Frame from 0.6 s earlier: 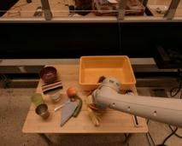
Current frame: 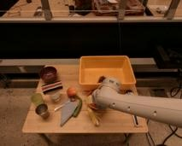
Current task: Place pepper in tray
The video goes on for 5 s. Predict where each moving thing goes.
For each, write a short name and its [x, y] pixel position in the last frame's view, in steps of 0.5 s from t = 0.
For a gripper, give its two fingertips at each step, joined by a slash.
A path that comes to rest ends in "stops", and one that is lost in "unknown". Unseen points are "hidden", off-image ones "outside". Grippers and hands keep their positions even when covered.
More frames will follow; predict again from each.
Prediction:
teal sponge: [102, 104] [102, 104] [102, 104] [102, 104] [102, 104] [102, 104] [102, 104] [102, 104] [102, 104] [101, 104] [98, 103]
robot's right gripper: [104, 96]/[86, 102] [104, 96]/[86, 102] [104, 96]/[86, 102] [102, 92]/[84, 98] [88, 89]/[71, 96] [86, 94]/[68, 100] [84, 97]/[66, 103] [83, 95]/[72, 99] [83, 93]/[72, 97] [86, 93]/[75, 96] [86, 95]/[76, 99]

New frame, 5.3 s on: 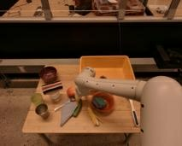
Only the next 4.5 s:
green pepper: [78, 107] [78, 107] [79, 107] [79, 107] [80, 107] [90, 103] [100, 98] [101, 88] [95, 74] [94, 66]
robot's right gripper: [85, 96]/[75, 100] [84, 96]/[74, 101] [84, 98]/[75, 102] [81, 99]/[77, 101] [81, 97]/[77, 99] [85, 90]/[81, 91] [103, 88]/[98, 88] [108, 81]/[103, 81] [101, 67]/[97, 66] [101, 61]/[94, 58]

